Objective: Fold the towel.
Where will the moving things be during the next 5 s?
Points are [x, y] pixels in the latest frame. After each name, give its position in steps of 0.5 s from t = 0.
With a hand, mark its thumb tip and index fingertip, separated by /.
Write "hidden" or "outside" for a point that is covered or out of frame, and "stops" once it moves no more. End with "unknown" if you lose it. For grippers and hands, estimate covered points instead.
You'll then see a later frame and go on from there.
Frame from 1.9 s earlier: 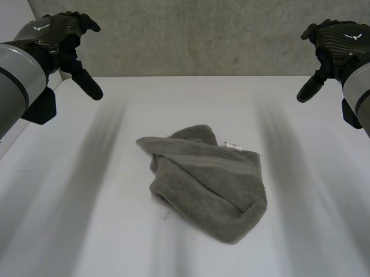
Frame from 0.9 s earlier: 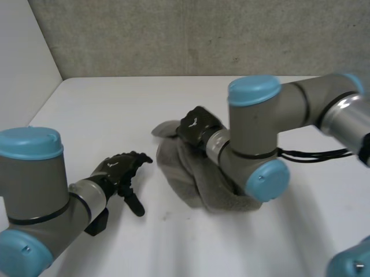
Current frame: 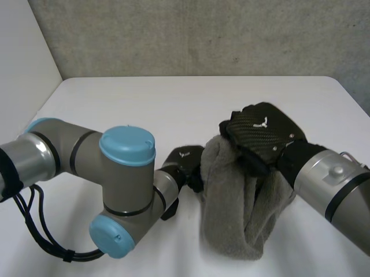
gray towel: [243, 193] [216, 176] [193, 161] [179, 145] [178, 79] [199, 141] [196, 133] [175, 77] [154, 48] [164, 122] [176, 160]
left robot hand: [201, 188]/[209, 173] [150, 158]/[158, 146] [107, 129]/[114, 119] [93, 88]/[101, 73] [86, 33]/[90, 20] [106, 108]/[112, 96] outside outside outside [84, 126]/[87, 115] [88, 179]/[98, 142]
right robot hand: [238, 157]/[224, 137] [236, 193]/[204, 156] [229, 184]/[193, 129] [201, 132]/[182, 96] [238, 50]/[229, 28] [240, 143]/[223, 96] outside outside outside [279, 127]/[271, 117] [300, 161]/[293, 152]

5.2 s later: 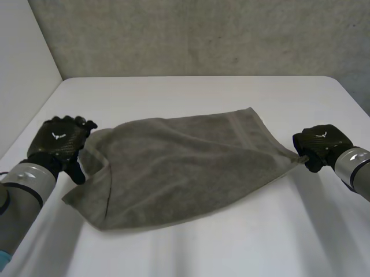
gray towel: [176, 166] [176, 166] [176, 166] [176, 160] [176, 159] [176, 142] [175, 94] [174, 46] [178, 35] [188, 80] [199, 125]
left robot hand: [82, 181]/[95, 126] [92, 214]/[109, 169] [99, 240]/[117, 200] [96, 212]/[106, 192] [93, 205]/[99, 195] [90, 190]/[95, 179] [83, 127]/[88, 115] [77, 64]/[81, 51] [78, 40]/[82, 27] [92, 74]/[98, 62] [106, 108]/[113, 97]
right robot hand: [308, 163]/[301, 155] [306, 167]/[298, 158] [304, 168]/[297, 159] [307, 164]/[300, 155] [308, 162]/[302, 154] [310, 147]/[303, 138] [314, 106]/[307, 96] [318, 66]/[311, 55] [319, 54]/[312, 42] [316, 84]/[307, 71] [313, 115]/[302, 100]

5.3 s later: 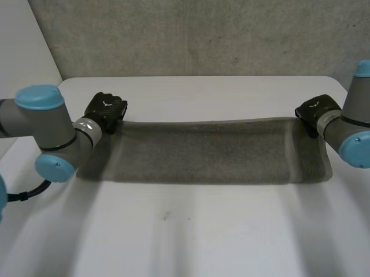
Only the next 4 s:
gray towel: [205, 152] [204, 155] [203, 156] [203, 158] [201, 161] [200, 164] [195, 165] [189, 166] [183, 166]
left robot hand: [114, 128]/[122, 118] [112, 141]/[123, 101] [113, 155]/[125, 97] [115, 160]/[126, 99] [115, 160]/[125, 99] [115, 160]/[124, 99] [126, 165]/[135, 108] [140, 172]/[149, 119] [154, 179]/[164, 130]
right robot hand: [310, 133]/[299, 117] [308, 149]/[291, 114] [316, 170]/[302, 146] [302, 177]/[289, 159] [269, 172]/[250, 145] [237, 167]/[212, 131] [225, 173]/[202, 133] [218, 180]/[198, 138] [212, 188]/[195, 144]

